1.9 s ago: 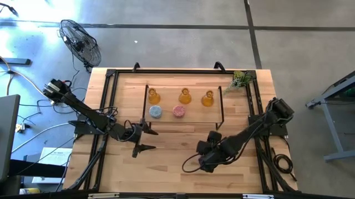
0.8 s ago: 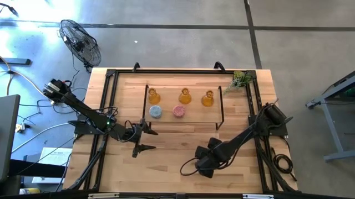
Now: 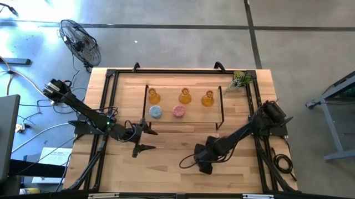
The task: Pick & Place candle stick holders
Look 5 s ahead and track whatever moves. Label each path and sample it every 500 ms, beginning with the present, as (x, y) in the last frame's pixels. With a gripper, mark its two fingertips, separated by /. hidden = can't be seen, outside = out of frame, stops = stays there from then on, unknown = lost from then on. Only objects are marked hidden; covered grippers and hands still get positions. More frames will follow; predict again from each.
purple glass candle holder: hidden hidden hidden hidden hidden (210, 143) (211, 136) (211, 118) (211, 114) stops
robot's right gripper: (201, 163)/(205, 151) (202, 162)/(205, 151) (202, 162)/(205, 151) (204, 163)/(206, 153) (206, 162)/(208, 151) (206, 154)/(208, 142) (208, 141)/(209, 129) (208, 125)/(210, 114) (209, 120)/(212, 109) stops

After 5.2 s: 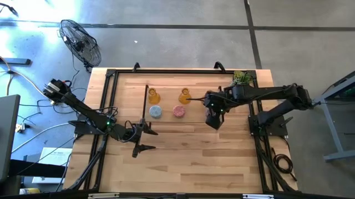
robot's left gripper: (158, 136)/(156, 148) (158, 136)/(156, 148) (158, 136)/(156, 148) (158, 136)/(156, 148) (158, 136)/(156, 148) (158, 135)/(156, 148) (158, 136)/(156, 148) (158, 136)/(156, 148) (158, 136)/(156, 148) (158, 135)/(156, 148) (158, 122)/(160, 134)
robot's right gripper: (207, 119)/(212, 110) (207, 119)/(212, 110) (206, 120)/(211, 110) (205, 122)/(211, 110) (205, 119)/(211, 107) (202, 116)/(208, 103) (202, 117)/(207, 102) (205, 136)/(207, 120) (224, 156)/(219, 135) (240, 146)/(236, 127) (238, 136)/(235, 119)

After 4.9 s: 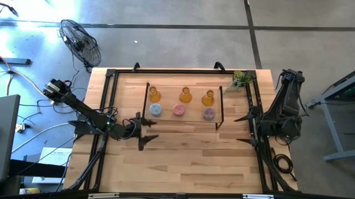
robot's left gripper: (158, 125)/(159, 137) (157, 120)/(158, 134) (159, 126)/(160, 139) (158, 122)/(160, 135) (154, 112)/(158, 124) (162, 115)/(161, 127) (158, 109)/(159, 119) (144, 112)/(144, 123) (142, 118)/(141, 128) (142, 118)/(141, 128) (142, 115)/(142, 124)
robot's right gripper: (236, 139)/(234, 122) (244, 135)/(238, 119) (239, 143)/(233, 128) (233, 138)/(229, 124) (232, 140)/(225, 126) (231, 139)/(225, 125) (231, 139)/(225, 126) (231, 140)/(225, 126) (231, 140)/(225, 126) (228, 134)/(223, 120) (227, 131)/(222, 118)

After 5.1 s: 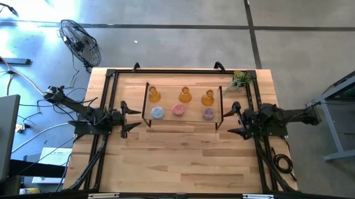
robot's left gripper: (142, 114)/(142, 124) (142, 114)/(142, 124) (142, 115)/(142, 124) (141, 113)/(142, 122) (141, 113)/(141, 118) stops
robot's right gripper: (227, 130)/(222, 117) (225, 126)/(222, 113) (224, 122)/(222, 109) (224, 122)/(222, 109) (224, 120)/(222, 113) (223, 117)/(223, 116) stops

